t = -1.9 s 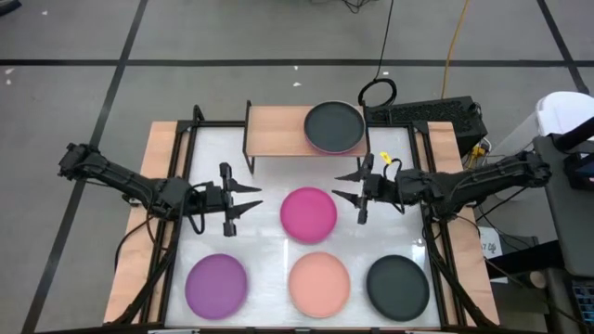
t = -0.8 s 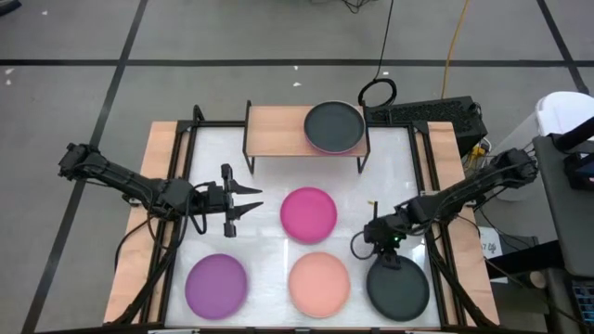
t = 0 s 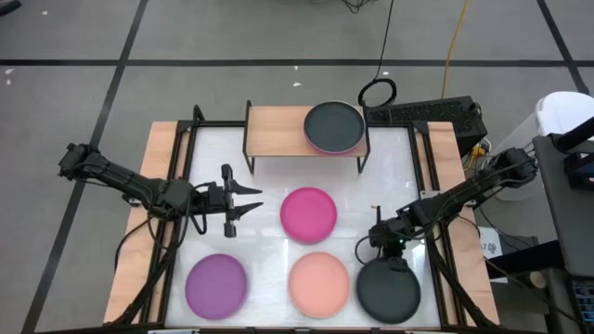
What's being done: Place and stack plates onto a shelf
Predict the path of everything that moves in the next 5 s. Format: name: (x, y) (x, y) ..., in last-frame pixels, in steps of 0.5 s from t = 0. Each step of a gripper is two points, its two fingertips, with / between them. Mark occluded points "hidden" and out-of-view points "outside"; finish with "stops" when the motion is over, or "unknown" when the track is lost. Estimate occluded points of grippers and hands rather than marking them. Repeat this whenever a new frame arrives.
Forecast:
dark grey plate: (388, 289) (367, 281) (321, 190) (289, 145) (277, 125) stops
robot's left gripper: (263, 192)/(264, 203) (263, 192)/(263, 203) (263, 192)/(263, 202) (263, 191)/(263, 202) (263, 192)/(263, 202) (263, 192)/(263, 202) (263, 192)/(263, 202) (263, 192)/(263, 202) (263, 194)/(264, 205) (289, 207)/(288, 217) (296, 229)/(293, 237)
robot's right gripper: (383, 261)/(383, 261) (361, 248)/(361, 248) (345, 159)/(345, 159) (313, 122)/(313, 122) (302, 98)/(302, 98) (300, 105)/(300, 105) (300, 107)/(301, 106) (300, 105)/(301, 103) (317, 124)/(318, 120) (344, 184)/(344, 181) (343, 190)/(342, 185)

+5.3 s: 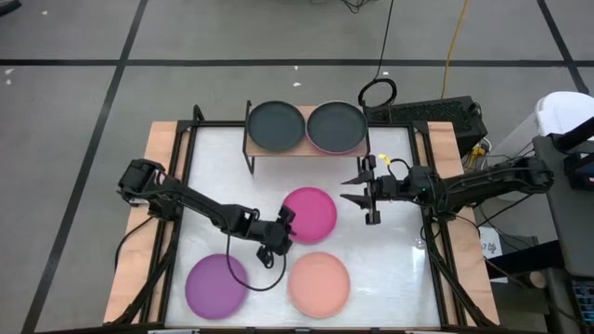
magenta plate: (308, 214) (310, 212) (300, 193) (282, 146) (275, 121) stops
robot's left gripper: (296, 234)/(292, 241) (296, 231)/(292, 237) (291, 223)/(291, 223) (270, 169)/(270, 169) (263, 143)/(263, 143) (269, 134)/(267, 141) (255, 134)/(256, 146) (241, 174)/(240, 186) (244, 180)/(244, 192) stops
robot's right gripper: (340, 193)/(339, 184) (340, 196)/(339, 180) (339, 188)/(340, 173) (342, 187)/(342, 171) (342, 186)/(342, 171) (341, 187)/(341, 172) (340, 188)/(341, 173) (333, 186)/(335, 172) (310, 211)/(310, 195) (315, 252)/(313, 239) (321, 258)/(319, 246)

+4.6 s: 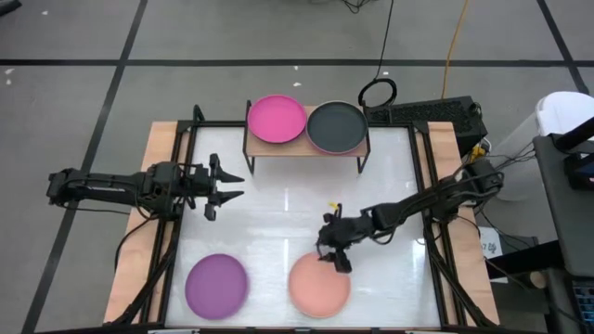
peach plate: (318, 284) (318, 284) (318, 284) (311, 263) (301, 237) (293, 207) (286, 171) (280, 135) (276, 118) (276, 124) (276, 124)
robot's right gripper: (317, 257)/(315, 244) (321, 256)/(320, 244) (323, 254)/(323, 242) (325, 258)/(325, 248) (319, 245)/(319, 245) (312, 146)/(312, 146) (310, 90)/(310, 90) (301, 100)/(302, 99) (297, 102)/(299, 101) (293, 107)/(298, 99) (318, 203)/(317, 190)

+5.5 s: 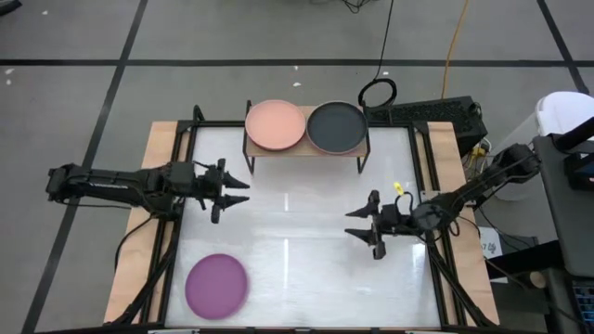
purple plate: (216, 287) (216, 287) (216, 288) (215, 291) (214, 291) (214, 291) (215, 290) (223, 275) (237, 252) (251, 228) (250, 228)
robot's left gripper: (250, 187)/(249, 198) (236, 222)/(233, 232) (228, 243)/(224, 253) (226, 244)/(222, 254) (222, 247)/(219, 257) (224, 257)/(220, 267) (227, 254)/(225, 261) (227, 256)/(227, 256) (240, 232)/(240, 232) (249, 199)/(249, 199) (247, 205)/(247, 205)

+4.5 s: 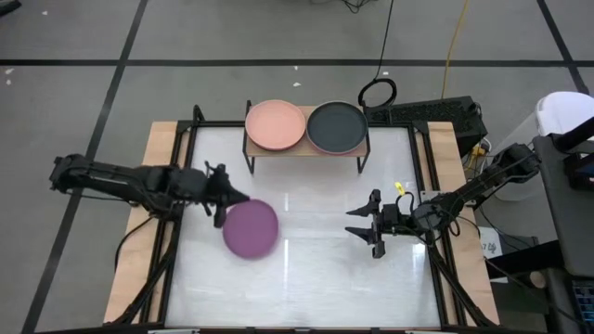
purple plate: (251, 228) (250, 228) (250, 228) (250, 228) (251, 223) (260, 196) (268, 169) (275, 119) (276, 111) (275, 117) (276, 123)
robot's left gripper: (249, 199)/(249, 199) (247, 205)/(247, 205) (235, 264)/(235, 264) (241, 262)/(239, 269) (242, 248)/(240, 257) (245, 249)/(245, 249) (261, 199)/(261, 199) (270, 145)/(270, 146) (267, 134)/(267, 136) (276, 136)/(276, 144) (264, 114)/(266, 128)

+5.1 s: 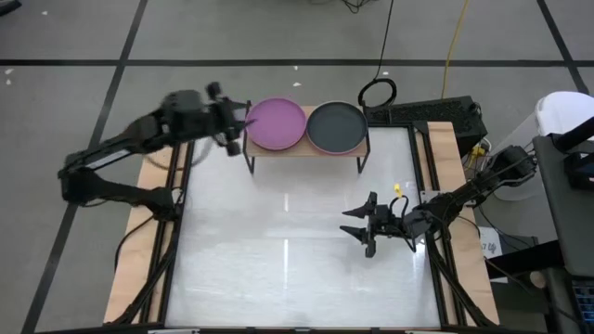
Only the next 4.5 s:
robot's left gripper: (253, 107)/(257, 120) (206, 124)/(209, 138) (208, 157)/(209, 169) (205, 167)/(205, 179) (224, 175)/(223, 186) (228, 179)/(227, 191) stops
robot's right gripper: (340, 225)/(341, 213) (342, 215)/(344, 202) (367, 201)/(368, 188) stops

